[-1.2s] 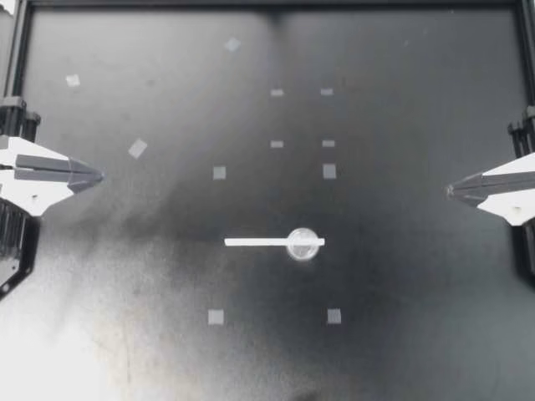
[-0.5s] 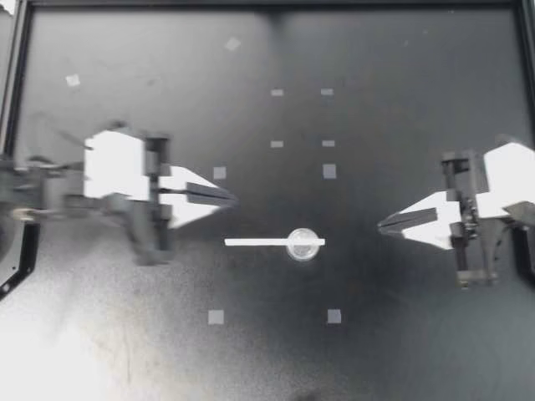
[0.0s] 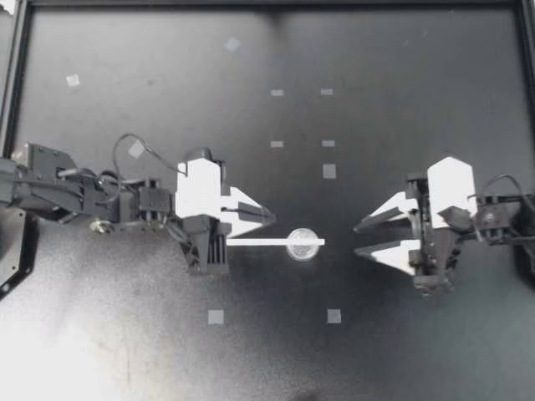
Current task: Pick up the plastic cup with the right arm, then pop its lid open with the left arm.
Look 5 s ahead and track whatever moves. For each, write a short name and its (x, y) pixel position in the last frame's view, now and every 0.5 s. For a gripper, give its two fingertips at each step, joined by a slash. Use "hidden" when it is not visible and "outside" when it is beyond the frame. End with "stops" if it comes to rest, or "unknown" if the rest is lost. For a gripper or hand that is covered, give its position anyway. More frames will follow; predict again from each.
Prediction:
clear plastic cup: (303, 245) (303, 245) (303, 245) (303, 246) (303, 249) (302, 250) (304, 244) (315, 223) (305, 220) (309, 211) (318, 199)
clear plastic lid: (303, 244) (303, 244) (303, 244) (300, 245) (293, 248) (293, 249) (297, 243) (311, 221) (302, 219) (261, 265) (197, 338)
robot's left gripper: (267, 214)/(267, 215) (285, 238)/(285, 240) (290, 241)/(290, 242) (289, 239)/(289, 240) (290, 239)/(290, 240) (286, 239)/(286, 240) (278, 229)/(278, 230) (270, 208)/(276, 217) (281, 213)/(283, 214) (277, 212)/(275, 218) (270, 192)/(275, 242)
robot's right gripper: (363, 255)/(362, 218) (332, 266)/(335, 223) (328, 267)/(332, 224) (323, 268)/(327, 225) (314, 268)/(318, 225) (303, 268)/(308, 230) (303, 256)/(305, 240) (325, 232)/(324, 212) (306, 231)/(306, 211) (306, 229)/(307, 212) (317, 214)/(317, 196)

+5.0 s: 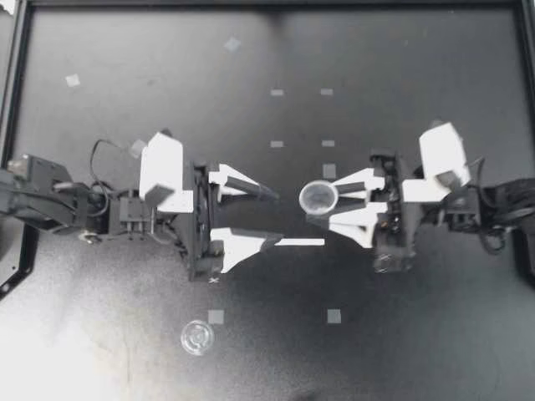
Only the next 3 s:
clear plastic cup: (318, 199) (318, 208) (313, 208) stops
robot's left gripper: (270, 192)/(275, 242) (255, 184)/(257, 238) stops
robot's right gripper: (317, 214)/(317, 196) (317, 224)/(316, 205) (312, 224)/(311, 205) stops

